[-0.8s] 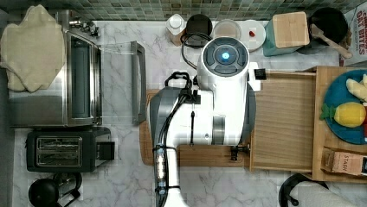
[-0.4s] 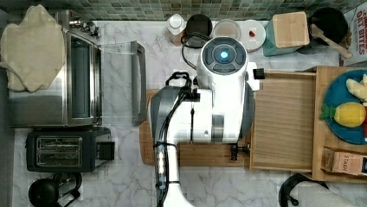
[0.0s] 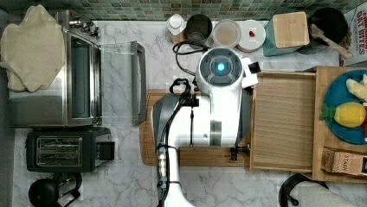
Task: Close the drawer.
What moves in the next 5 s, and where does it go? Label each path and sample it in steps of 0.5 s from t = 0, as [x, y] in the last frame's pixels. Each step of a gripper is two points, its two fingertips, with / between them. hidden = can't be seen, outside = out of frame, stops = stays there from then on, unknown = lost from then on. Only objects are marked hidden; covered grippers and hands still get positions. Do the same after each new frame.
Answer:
wooden drawer with black handle: [283, 120] [283, 120] [283, 120] [283, 120] [286, 120] [298, 120] [322, 121] [340, 121] stops
gripper: [219, 98]/[214, 95] [220, 111]/[214, 110] [221, 110]/[216, 109] [230, 116]/[225, 116] [241, 118]/[236, 117] [252, 117]/[247, 118] [280, 119]/[275, 119] [301, 119]/[296, 120] stops

